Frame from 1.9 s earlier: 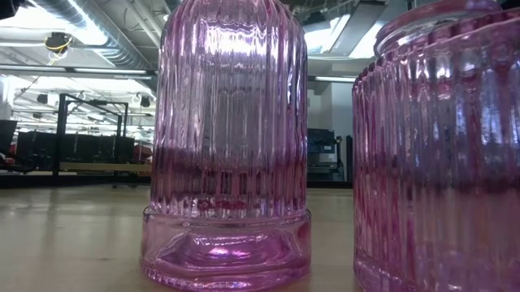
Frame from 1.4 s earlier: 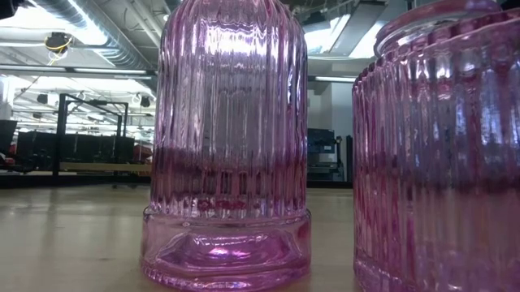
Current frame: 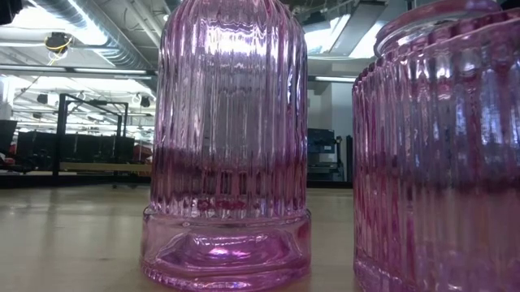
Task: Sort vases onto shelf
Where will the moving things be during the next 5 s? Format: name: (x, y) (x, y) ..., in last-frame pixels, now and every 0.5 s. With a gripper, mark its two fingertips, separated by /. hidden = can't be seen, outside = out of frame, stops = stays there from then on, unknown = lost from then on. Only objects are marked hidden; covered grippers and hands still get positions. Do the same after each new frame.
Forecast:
red glass vase: hidden hidden hidden hidden hidden (50, 76) (158, 44) hidden hidden (154, 114) (139, 125)
black robot gripper: outside outside outside outside outside outside (154, 30)/(169, 29) (175, 57)/(186, 57) (165, 77)/(175, 77) (156, 98)/(165, 97) (139, 111)/(146, 108)

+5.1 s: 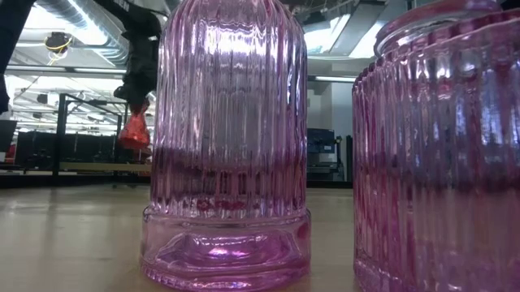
red glass vase: (136, 127) (133, 142) stops
black robot gripper: (135, 113)/(141, 109) (132, 127)/(136, 123) (131, 130)/(136, 127) (129, 131)/(135, 128) (129, 130)/(135, 127) (133, 116)/(139, 113) (146, 75)/(154, 72) (162, 46)/(170, 45) (158, 75)/(167, 73) (148, 102)/(156, 99) (138, 128)/(144, 124)

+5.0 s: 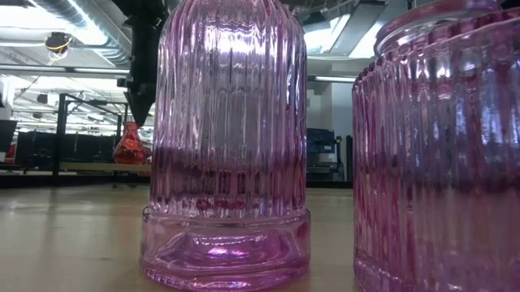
black robot gripper: (138, 128)/(144, 124) (132, 136)/(136, 132) (128, 136)/(134, 132) (127, 137)/(133, 133) (126, 137)/(131, 133) (131, 133)/(136, 129) (156, 73)/(164, 71) outside outside outside outside

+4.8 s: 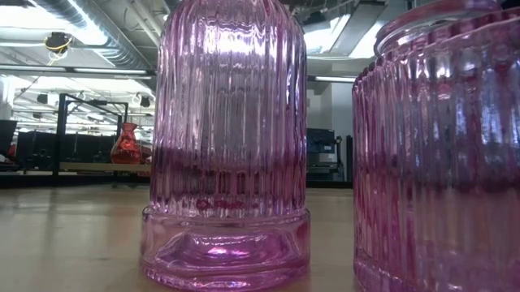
black robot gripper: outside outside (244, 93)/(260, 93) (238, 104)/(254, 104) (233, 115)/(249, 115) (227, 81)/(246, 81) (223, 53)/(244, 53) outside outside outside outside

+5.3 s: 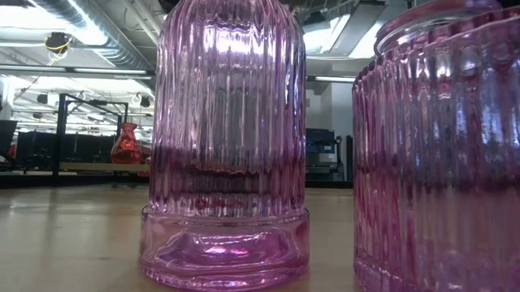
black robot gripper: outside outside (215, 36)/(195, 36) (208, 56)/(188, 56) (191, 93)/(171, 93) (195, 114)/(177, 114) (187, 126)/(171, 126) (180, 139)/(165, 139) (176, 146)/(162, 146) (175, 148)/(162, 148) (178, 150)/(165, 150)

